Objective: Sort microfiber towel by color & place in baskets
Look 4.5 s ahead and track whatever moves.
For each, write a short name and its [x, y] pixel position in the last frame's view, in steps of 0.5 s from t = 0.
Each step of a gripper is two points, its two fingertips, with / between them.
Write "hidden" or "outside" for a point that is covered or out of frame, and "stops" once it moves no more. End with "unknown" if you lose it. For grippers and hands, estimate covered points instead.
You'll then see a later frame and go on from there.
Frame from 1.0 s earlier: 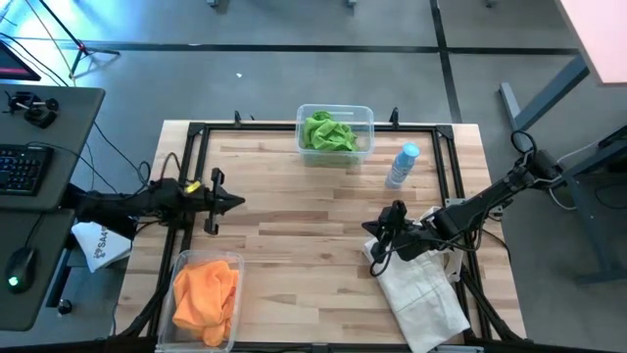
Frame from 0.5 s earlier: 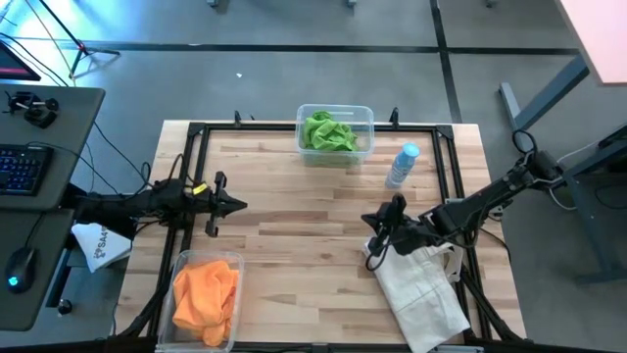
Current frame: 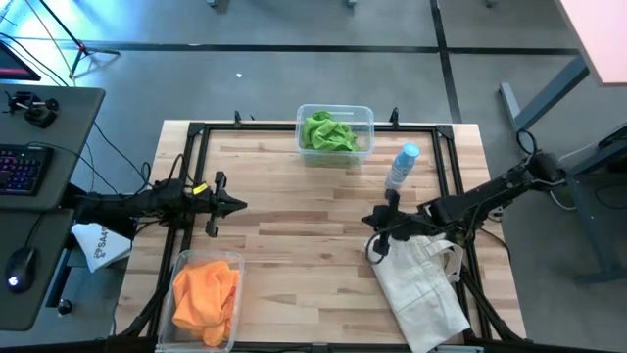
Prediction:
robot's right gripper: [361, 219]/[361, 219] [375, 205]/[375, 205] [386, 199]/[386, 199] [395, 197]/[395, 197] [394, 204]/[394, 204] stops

